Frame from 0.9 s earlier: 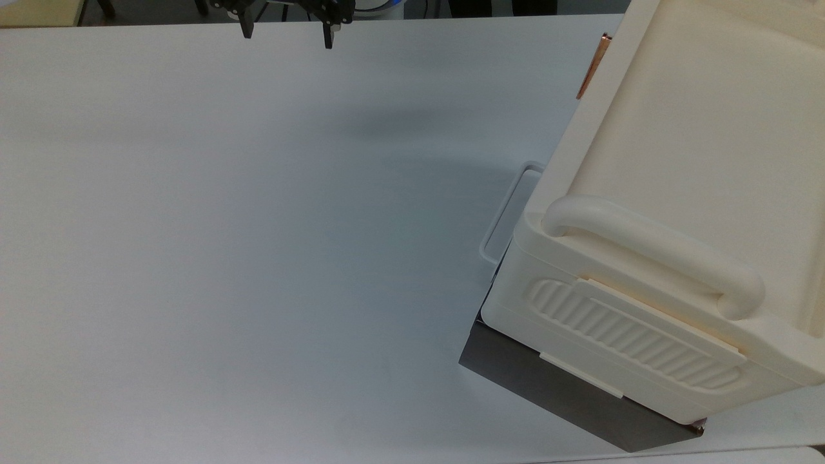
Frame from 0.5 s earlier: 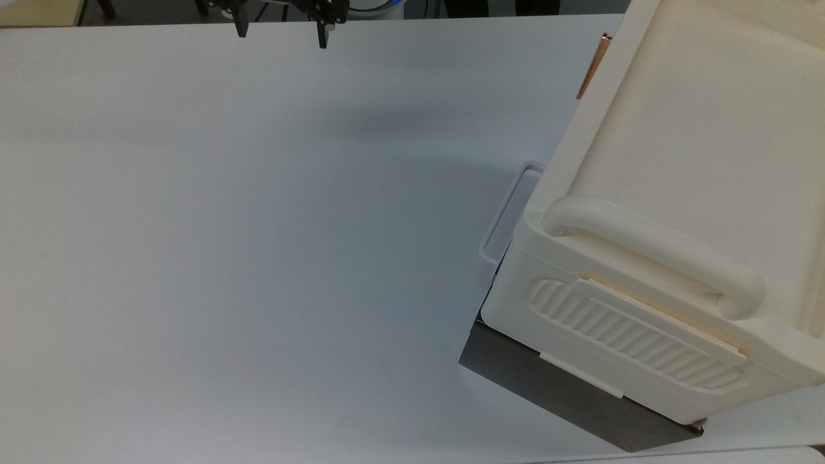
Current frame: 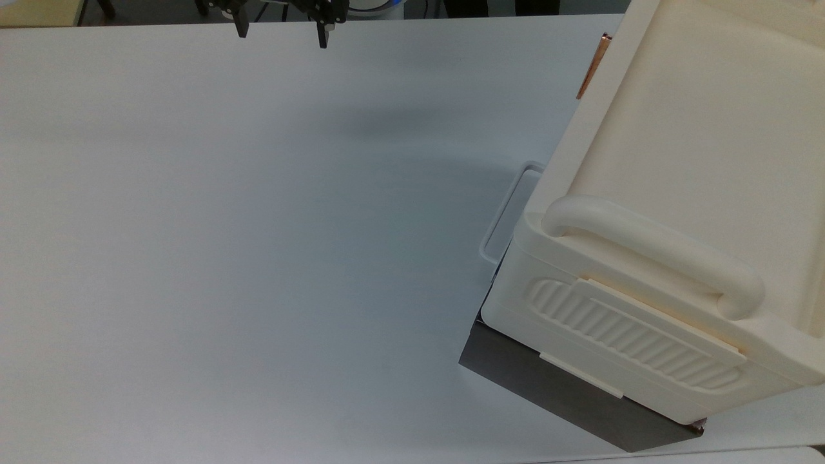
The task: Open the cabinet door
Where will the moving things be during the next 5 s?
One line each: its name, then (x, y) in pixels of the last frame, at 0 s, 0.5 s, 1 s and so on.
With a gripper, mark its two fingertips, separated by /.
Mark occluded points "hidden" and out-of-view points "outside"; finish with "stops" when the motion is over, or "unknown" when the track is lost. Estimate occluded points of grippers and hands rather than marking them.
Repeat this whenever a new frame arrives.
cream cabinet door with copper handle: (562, 144) (562, 144) (562, 144) (562, 144) (562, 144) (562, 144) (562, 144) (562, 144) (562, 144) (538, 138) (480, 142)
gripper: (251, 37)/(324, 46) (354, 27)/(431, 12) (488, 29)/outside (561, 73)/(611, 34) (578, 70)/(595, 49) (590, 55)/(591, 53) (581, 67)/(596, 47) (592, 68)/(601, 56) (594, 64)/(600, 56) (550, 51)/(557, 43) (357, 51)/(403, 24)

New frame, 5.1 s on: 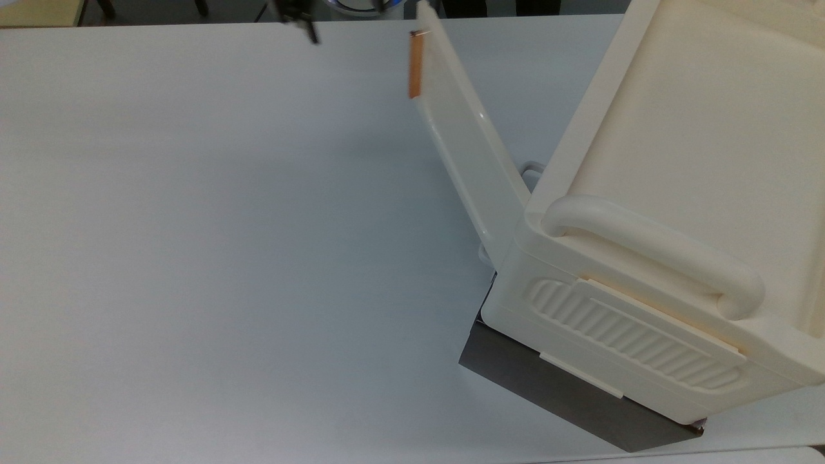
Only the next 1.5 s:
cream cabinet door with copper handle: (468, 143) (423, 168) (401, 189) (398, 192)
gripper: (319, 43)/(376, 14) outside (305, 35)/(384, 15) (252, 46)/(328, 47)

